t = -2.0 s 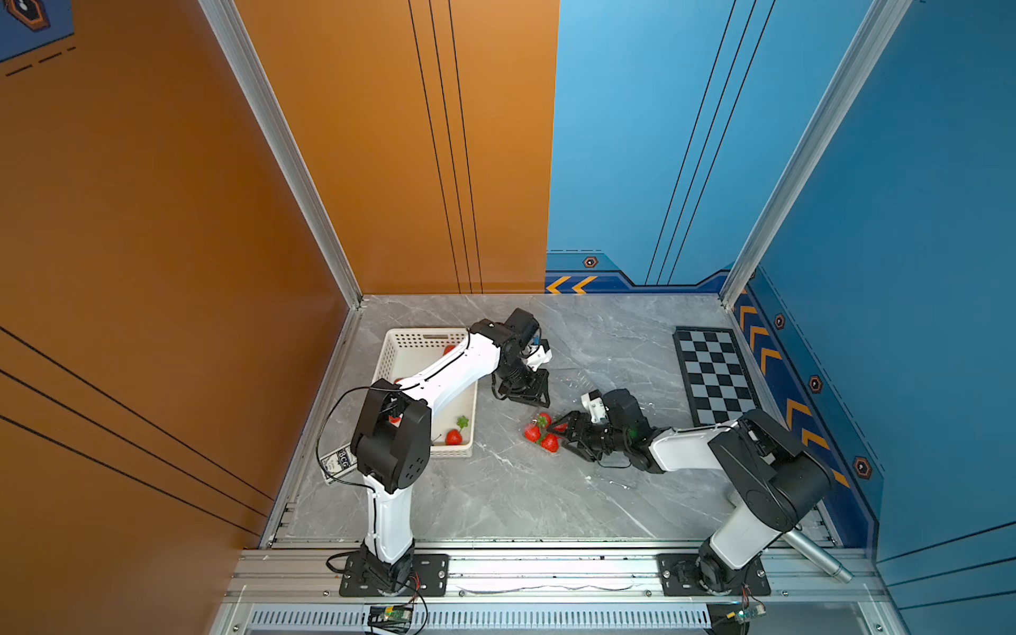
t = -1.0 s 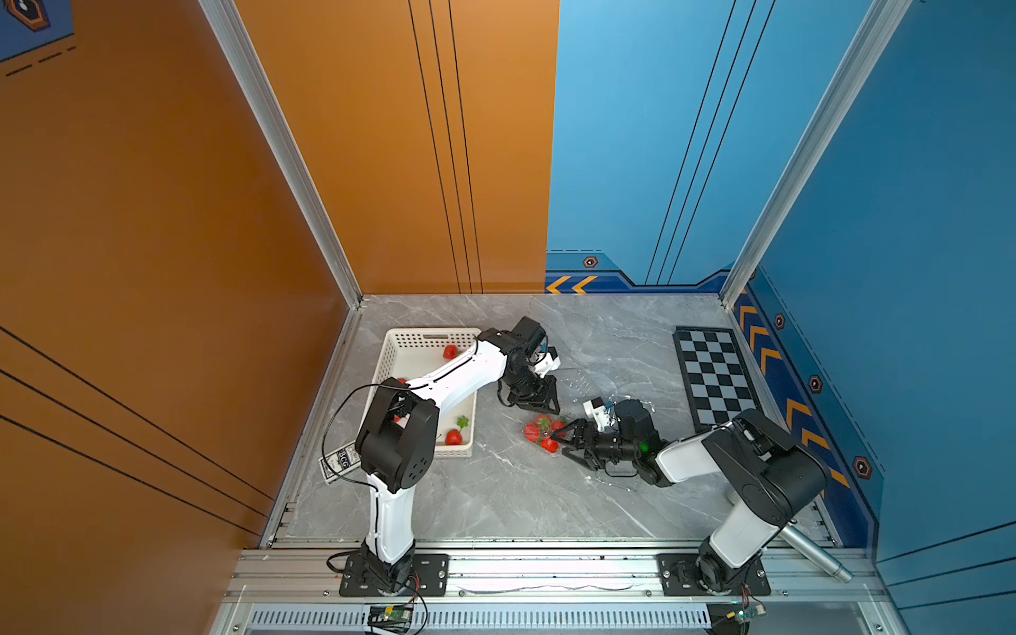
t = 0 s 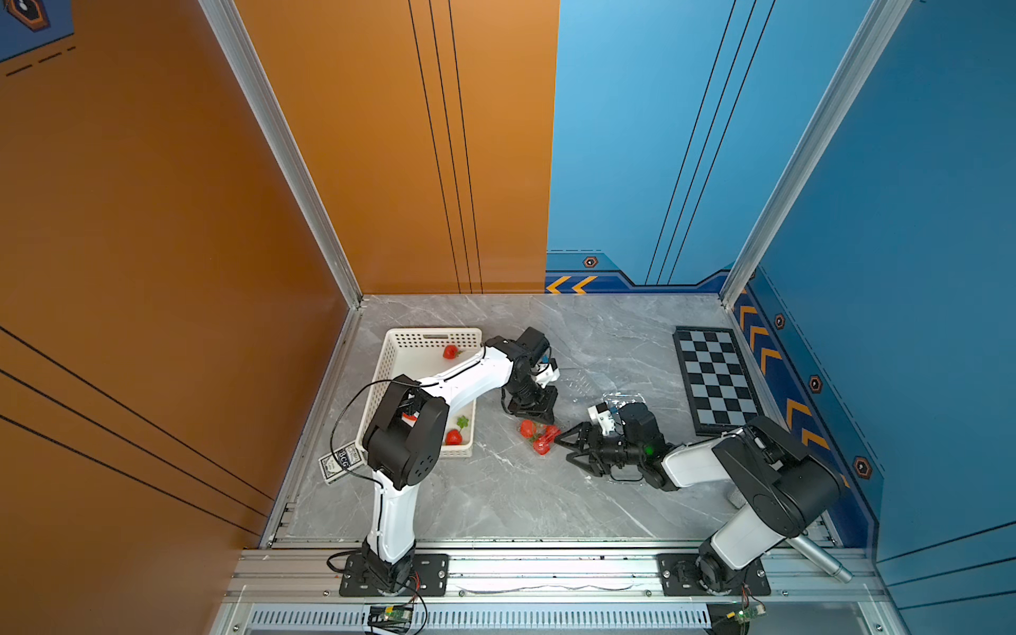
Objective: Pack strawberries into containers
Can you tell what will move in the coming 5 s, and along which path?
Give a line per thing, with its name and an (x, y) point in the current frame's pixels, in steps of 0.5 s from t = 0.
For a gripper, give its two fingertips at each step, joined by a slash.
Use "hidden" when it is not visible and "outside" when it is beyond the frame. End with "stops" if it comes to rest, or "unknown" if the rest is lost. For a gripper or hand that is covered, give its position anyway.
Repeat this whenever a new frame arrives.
robot's right gripper: (556, 441)/(568, 459) (555, 439)/(566, 457) (557, 436)/(567, 451) (557, 439)/(565, 450) (556, 439)/(561, 445) (550, 445)/(558, 455) (543, 446)/(551, 457) (538, 453)/(545, 462) (538, 452)/(543, 459) (539, 452)/(546, 461) (547, 445)/(559, 459)

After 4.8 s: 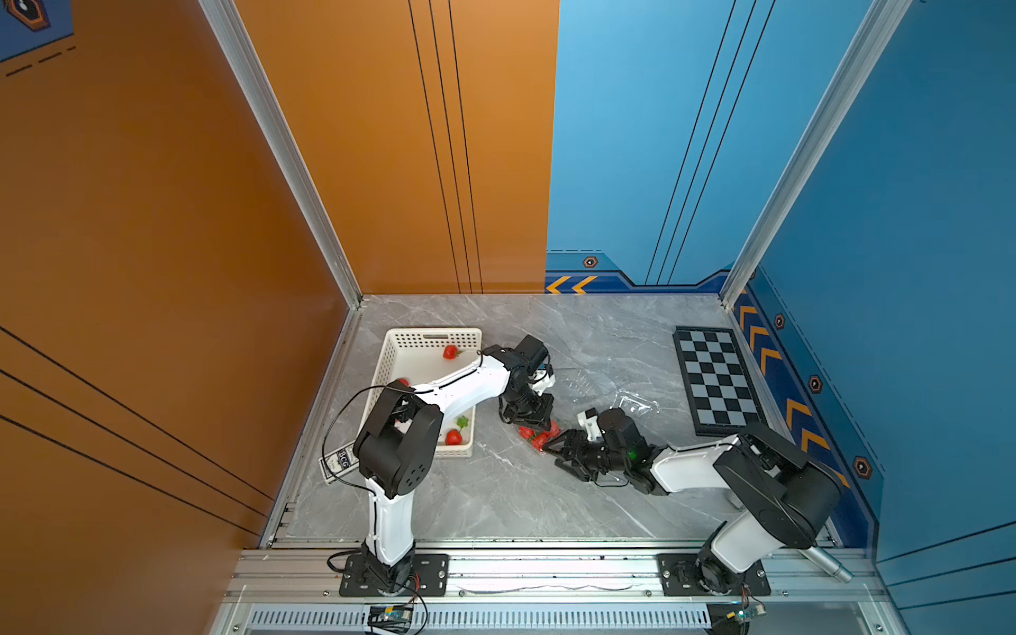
clear clamshell full of strawberries: (538, 432) (530, 425) (522, 419) (509, 402) (506, 395) stops
robot's left gripper: (543, 428)/(550, 429) (529, 416)/(537, 416) (471, 396)/(481, 393) (432, 413)/(443, 407) (426, 413)/(439, 406) (424, 389)/(439, 382) (431, 368)/(447, 362) (440, 353)/(456, 348) (445, 352)/(461, 347) stops
robot's right gripper: (544, 448)/(556, 463) (544, 437)/(557, 451) (532, 428)/(546, 441) (514, 393)/(527, 406) (514, 377)/(528, 390) (543, 361)/(561, 368) (565, 378)/(586, 379) (562, 381)/(584, 381) (561, 387)/(581, 386) (556, 390)/(572, 389) (551, 404)/(566, 402)

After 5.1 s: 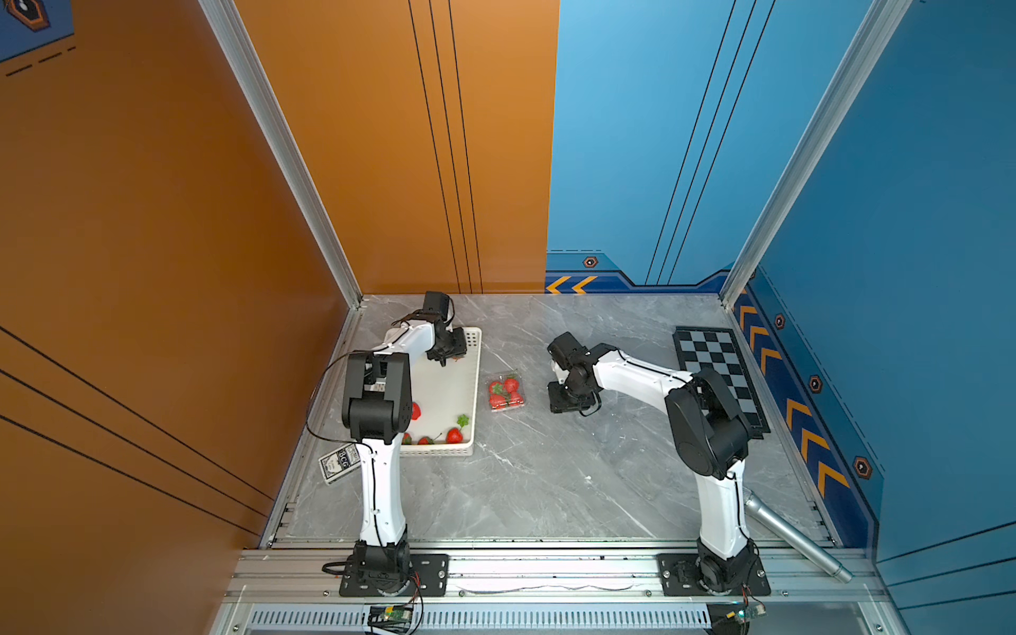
clear plastic clamshell: (611, 438) (595, 437) (578, 435) (571, 435) stops
robot's left gripper: (452, 353)/(465, 350) (452, 357)/(465, 354) (455, 360)/(468, 357) (456, 361)/(469, 358) (455, 365)/(468, 362) (451, 368)/(465, 365) (485, 383)/(500, 384) (530, 426)/(545, 429) (535, 433)/(550, 437) (530, 433)/(545, 436) (528, 429)/(543, 432)
robot's right gripper: (552, 409)/(567, 408) (550, 432)/(564, 427) (545, 461)/(558, 452) (542, 455)/(558, 442) (549, 421)/(567, 412) (556, 413)/(575, 409) (570, 400)/(590, 403) (588, 400)/(607, 406) (591, 407)/(610, 413) (590, 411)/(610, 418) (573, 408)/(595, 412)

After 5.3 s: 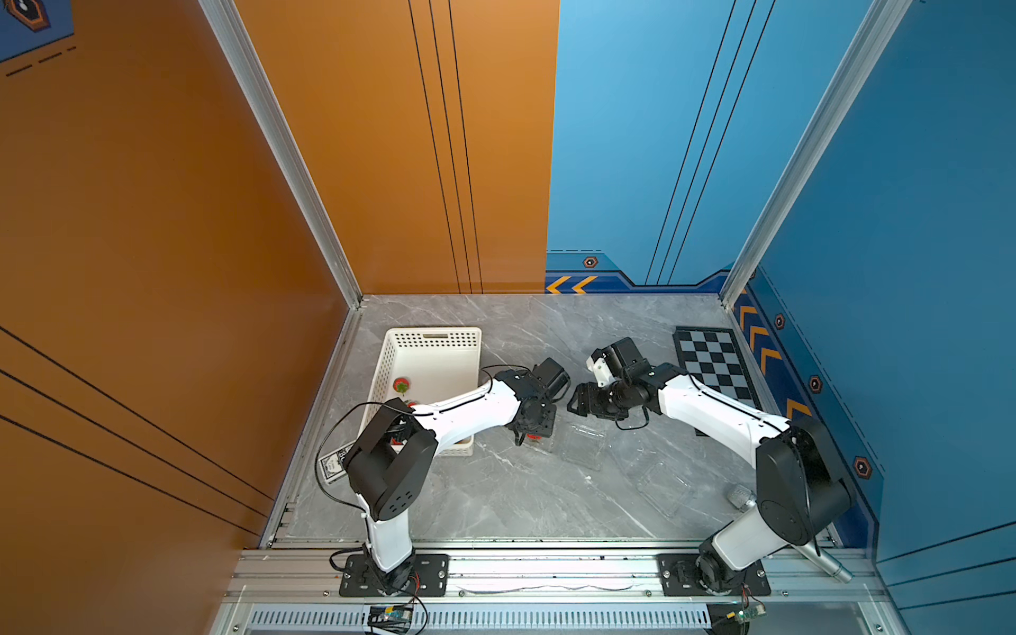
red strawberry: hidden hidden (454, 437) (454, 437) hidden hidden (454, 435) hidden hidden hidden (529, 441)
robot's left gripper: (526, 423)/(545, 427) (519, 416)/(541, 420) (440, 411)/(465, 404) (438, 434)/(463, 429) (445, 437)/(467, 434) (449, 439)/(466, 437) (452, 433)/(467, 431) (458, 404)/(474, 403) (530, 423)/(546, 427) (529, 430)/(544, 434) (521, 433)/(544, 438)
robot's right gripper: (568, 408)/(591, 411) (565, 408)/(588, 411) (536, 403)/(560, 402) (526, 409)/(551, 407) (528, 409)/(553, 408) (529, 408)/(554, 407) (533, 407)/(557, 406) (551, 404)/(575, 405) (587, 408)/(610, 414) (588, 415)/(610, 420) (583, 418)/(607, 422)

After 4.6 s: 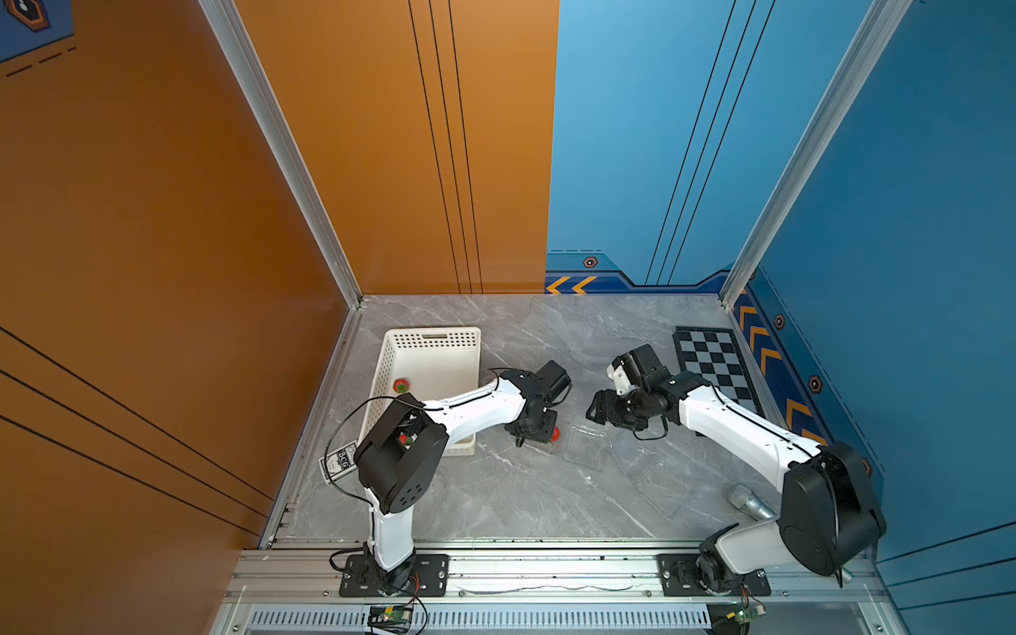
robot's left gripper: (528, 432)/(543, 435) (518, 432)/(543, 437) (504, 417)/(531, 420) (424, 414)/(453, 407) (415, 439)/(442, 431) (419, 443)/(445, 436) (420, 453)/(441, 447) (431, 448)/(438, 445) (430, 450)/(448, 445) (431, 459)/(452, 455) (437, 462)/(452, 460)
robot's right gripper: (587, 415)/(610, 420) (580, 419)/(604, 423) (563, 411)/(587, 413) (547, 412)/(572, 411) (536, 420)/(560, 418) (537, 422)/(561, 419) (543, 421)/(568, 419) (549, 420)/(573, 419) stops

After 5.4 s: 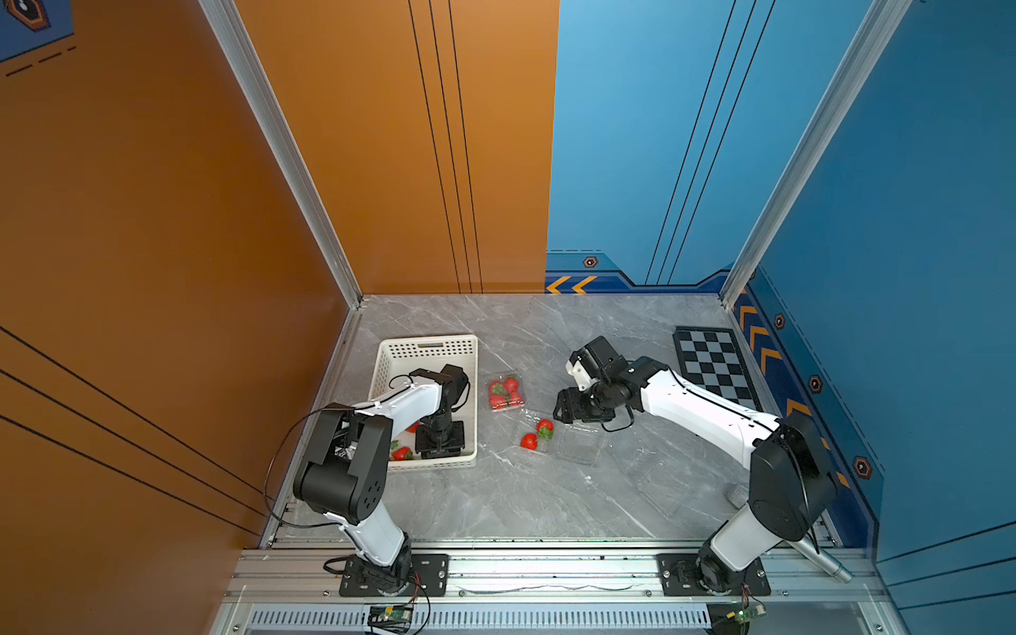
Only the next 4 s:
robot's left gripper: (437, 462)/(452, 460) (434, 449)/(450, 447) (459, 413)/(475, 411) (515, 421)/(530, 423) (520, 423)/(534, 426) (520, 425)/(536, 428) (516, 422)/(537, 426) (433, 407)/(456, 402) (399, 434)/(421, 423)
robot's right gripper: (555, 416)/(579, 416) (555, 416)/(579, 415) (562, 414)/(586, 415) (588, 412)/(613, 416) (590, 414)/(615, 418) (589, 415)/(613, 419) (580, 419)/(605, 421) (570, 411)/(595, 412) (569, 411)/(594, 412)

